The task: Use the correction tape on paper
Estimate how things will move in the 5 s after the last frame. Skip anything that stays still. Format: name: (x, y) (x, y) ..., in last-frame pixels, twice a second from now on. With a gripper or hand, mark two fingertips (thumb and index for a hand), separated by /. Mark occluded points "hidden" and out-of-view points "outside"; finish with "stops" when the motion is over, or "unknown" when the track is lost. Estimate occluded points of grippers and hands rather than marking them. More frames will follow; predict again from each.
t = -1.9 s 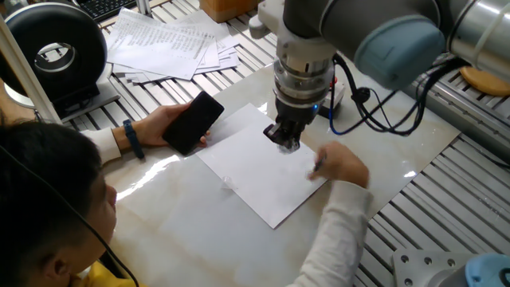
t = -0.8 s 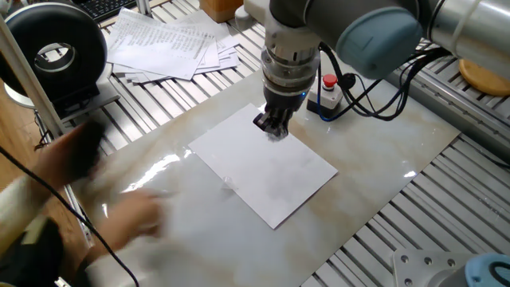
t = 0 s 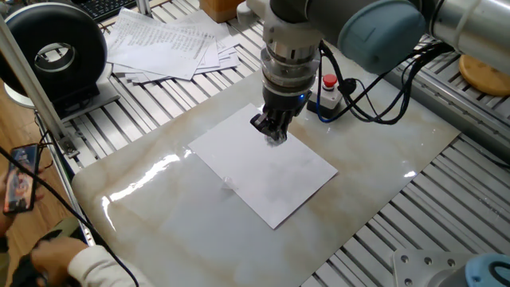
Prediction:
correction tape dispenser: (273, 139) (275, 133) (271, 124) (271, 125) (272, 128) (273, 129) (271, 126) (265, 120) (263, 122) (266, 125) (267, 126)
black smartphone: (22, 179) (29, 193) (6, 201) hidden (0, 218) (0, 214) (0, 209) (0, 206) (0, 208) (2, 207) (6, 208)
pen: hidden hidden (48, 280) (10, 226) (13, 222) (19, 232) (26, 236) (26, 228) (18, 219) (21, 222) (23, 226)
hand on the left: (6, 176)/(41, 170) (18, 183)/(44, 189) outside outside outside outside (6, 222)/(10, 214) (3, 218)/(12, 206) (2, 222)/(18, 201) (2, 220)/(20, 202) (2, 213)/(23, 206)
hand on the right: (36, 259)/(43, 242) (44, 265)/(52, 250) (49, 269)/(56, 251) (4, 242)/(9, 211) (2, 238)/(14, 206) (8, 244)/(18, 209) (14, 244)/(22, 210) (13, 236)/(23, 205) (7, 232)/(21, 199) (8, 234)/(23, 200) (11, 236)/(24, 200)
gripper: (276, 134)/(276, 134) (278, 129)/(278, 129) (273, 119)/(273, 119) (273, 120)/(273, 119) (275, 123)/(275, 123) (276, 126)/(276, 126) (275, 119)/(275, 119) (265, 114)/(266, 114) (266, 117)/(266, 117) (268, 119)/(268, 119) (269, 122)/(269, 122)

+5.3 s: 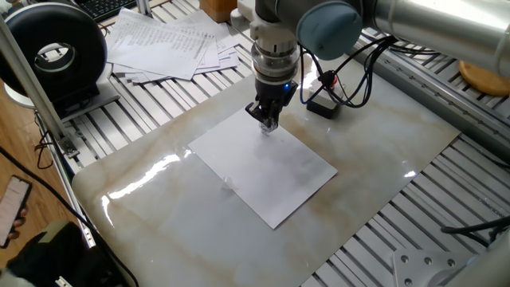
pen: hidden hidden hidden (16, 245) (22, 242) (30, 223) (30, 218) (30, 218) (27, 220) stops
hand on the left: (0, 209)/(26, 210) (5, 204)/(33, 213) (7, 202)/(35, 214) (7, 202)/(36, 214) (8, 203)/(38, 214) (6, 203)/(29, 212) (15, 206)/(30, 204) (11, 208)/(33, 204) (3, 199)/(32, 206) (2, 199)/(29, 207) (1, 204)/(25, 208)
hand on the right: outside outside outside (3, 236)/(2, 211) (7, 240)/(2, 212) (15, 234)/(25, 198) (17, 228)/(31, 189) (18, 227)/(39, 186) (15, 229)/(40, 186) (14, 229)/(37, 184) (12, 229)/(34, 182)
gripper: (270, 123)/(270, 122) (272, 124)/(272, 123) (274, 124)/(274, 124) (275, 125)/(275, 125) (276, 126)/(277, 126) (277, 127)/(278, 126) (278, 128)/(279, 127) (280, 128)/(280, 128) (280, 127)/(280, 126) (280, 125)/(280, 125) (274, 122)/(274, 122)

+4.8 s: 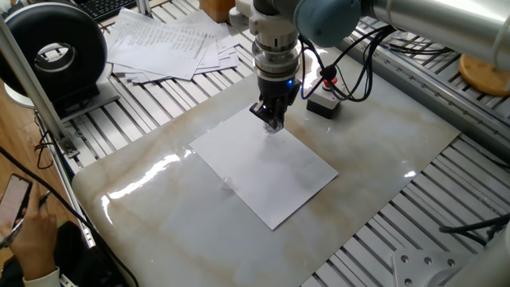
black smartphone: (13, 206) (9, 206) (5, 205) (2, 203) (2, 203) (4, 203) stops
hand on the left: (1, 199)/(27, 207) (3, 210)/(23, 210) (1, 214)/(19, 210) (0, 213)/(17, 207) (0, 212)/(16, 206) (1, 212)/(18, 206) (3, 210)/(20, 206) stops
hand on the right: (13, 230)/(36, 183) (11, 228)/(32, 181) (9, 226)/(27, 179) (7, 224)/(23, 179) (6, 223)/(22, 178) (8, 222)/(24, 178) stops

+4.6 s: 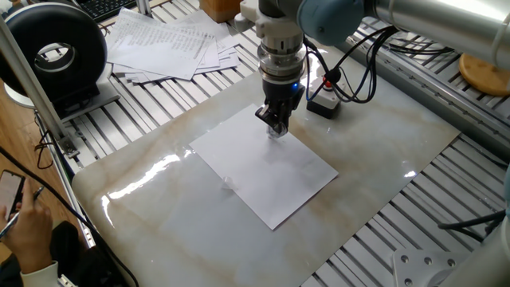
hand on the right: (10, 222)/(27, 179) (11, 222)/(27, 179) (11, 222)/(28, 179) (11, 221)/(32, 179) stops

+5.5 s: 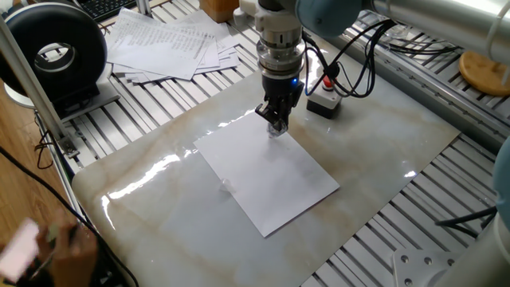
correction tape dispenser: (276, 130) (277, 131) (278, 132) (279, 132) (279, 133) (280, 133) (280, 133) (280, 134) (280, 135) (282, 136) (284, 138)
black smartphone: (18, 251) (29, 259) stops
pen: (57, 247) (72, 240) (78, 237) stops
hand on the left: (2, 246)/(37, 254) (15, 254)/(44, 260) (20, 257)/(47, 262) stops
hand on the right: (54, 243)/(65, 217) (64, 237)/(81, 208) (68, 235)/(88, 205) stops
gripper: (279, 126)/(280, 126) (280, 127)/(281, 127) (281, 128)/(282, 128) (283, 129)/(283, 129) (284, 129)/(284, 129) (285, 130)/(285, 130) (286, 131)/(286, 131) stops

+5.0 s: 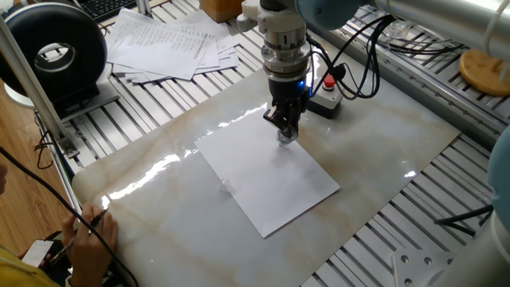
correction tape dispenser: (284, 138) (284, 138) (274, 127) (271, 122) (275, 128) (277, 131) (279, 132) (280, 133) (283, 132) (279, 129) (266, 123)
gripper: (289, 133)/(289, 133) (289, 132)/(289, 132) (278, 124)/(278, 124) (274, 119)/(275, 119) (279, 124)/(279, 124) (281, 128)/(282, 127) (285, 129)/(285, 129) (286, 130)/(286, 130) (289, 131)/(289, 131) (284, 127)/(285, 127) (264, 121)/(269, 118)

